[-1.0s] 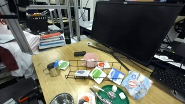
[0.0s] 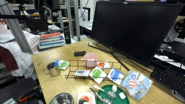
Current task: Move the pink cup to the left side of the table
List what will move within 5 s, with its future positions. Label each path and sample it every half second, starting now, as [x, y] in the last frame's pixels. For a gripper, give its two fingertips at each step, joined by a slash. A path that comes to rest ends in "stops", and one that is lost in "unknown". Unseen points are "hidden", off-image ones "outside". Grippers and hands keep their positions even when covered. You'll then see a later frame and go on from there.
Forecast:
gripper: [55, 22]/[44, 21] [57, 21]/[46, 21] [64, 23]/[53, 24] [76, 34]/[65, 34] [78, 36]/[67, 36] [82, 40]/[71, 40] [87, 50]/[77, 49] [87, 52]/[77, 51] [88, 56]/[79, 54] [89, 58]/[80, 56] [87, 59]/[83, 58]

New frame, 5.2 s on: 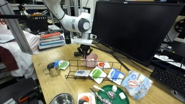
pink cup: [90, 60] [90, 56] [83, 53] [76, 50] [74, 50] [70, 50] [65, 50] stops
gripper: [86, 59]/[84, 59] [84, 54]/[84, 54] [79, 48]/[78, 48] [70, 48]/[70, 48] [69, 48]/[68, 48] [63, 49]/[62, 49] [59, 50]/[59, 50] [58, 50]/[57, 50] [58, 51]/[58, 51] [60, 49]/[55, 50] [63, 40]/[53, 42]

